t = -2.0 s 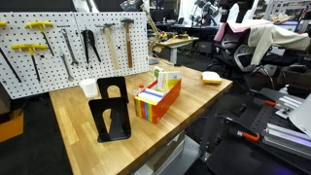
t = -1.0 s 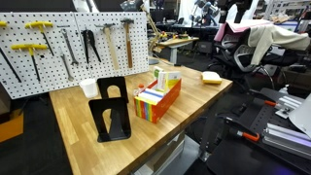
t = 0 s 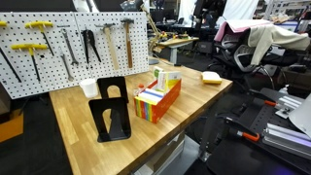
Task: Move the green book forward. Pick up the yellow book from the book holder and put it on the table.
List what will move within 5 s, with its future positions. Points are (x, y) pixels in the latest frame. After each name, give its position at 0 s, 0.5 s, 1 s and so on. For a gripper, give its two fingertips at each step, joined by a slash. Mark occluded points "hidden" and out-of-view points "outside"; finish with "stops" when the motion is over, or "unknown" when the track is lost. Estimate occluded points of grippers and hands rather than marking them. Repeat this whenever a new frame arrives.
green book: (159, 76) (159, 76) (159, 76) (159, 76) (159, 76) (159, 76) (159, 76) (159, 76) (163, 74) (168, 71) (186, 66)
gripper: (211, 27)/(198, 29) (197, 32)/(185, 35) (181, 43)/(170, 47) (182, 41)/(171, 45) (175, 46)/(163, 50) (166, 58)/(155, 62) (166, 65)/(154, 69) (164, 72)/(156, 75) (163, 71)/(160, 72) (166, 70)/(164, 71) (187, 62)/(185, 63)

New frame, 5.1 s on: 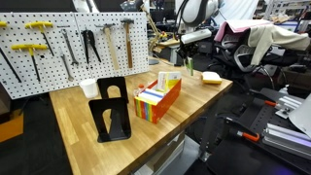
green book: (189, 66) (200, 73) (198, 78) (194, 83) stops
gripper: (189, 63)/(187, 63) (201, 69)/(198, 70) (199, 77)/(196, 78) (193, 81)/(191, 81) (196, 78)/(189, 79) (198, 71)/(185, 74) (196, 44)/(182, 47) (196, 39)/(183, 42) (196, 39)/(183, 42) (192, 42)/(180, 45) (183, 49)/(171, 54)

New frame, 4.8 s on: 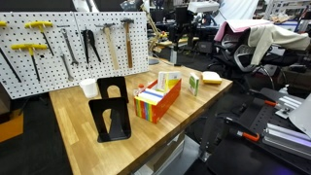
gripper: (188, 46)/(176, 51) (178, 56)/(169, 61) (174, 61)/(173, 66) (174, 64)/(174, 69) (173, 68)/(176, 73) (170, 71)/(176, 75) (169, 71)/(175, 75) (171, 72)/(178, 75) (171, 72)/(178, 75) (169, 68)/(177, 71) (171, 66)/(181, 68)

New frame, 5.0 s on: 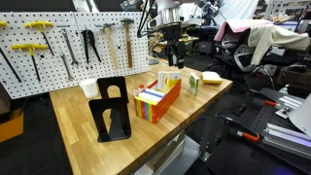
yellow book: (173, 81) (173, 81) (173, 81) (175, 82) (179, 83) (178, 81) (172, 70) (173, 64) (176, 60) (177, 58) (170, 68)
gripper: (171, 66)/(181, 68) (166, 69)/(175, 72) (168, 72)/(176, 75) (172, 79)/(176, 80) (172, 79)/(173, 80) (171, 79)/(172, 79) (165, 65)/(165, 66) (166, 49)/(166, 50) (173, 40)/(173, 41) (171, 54)/(171, 55) (165, 71)/(164, 72)

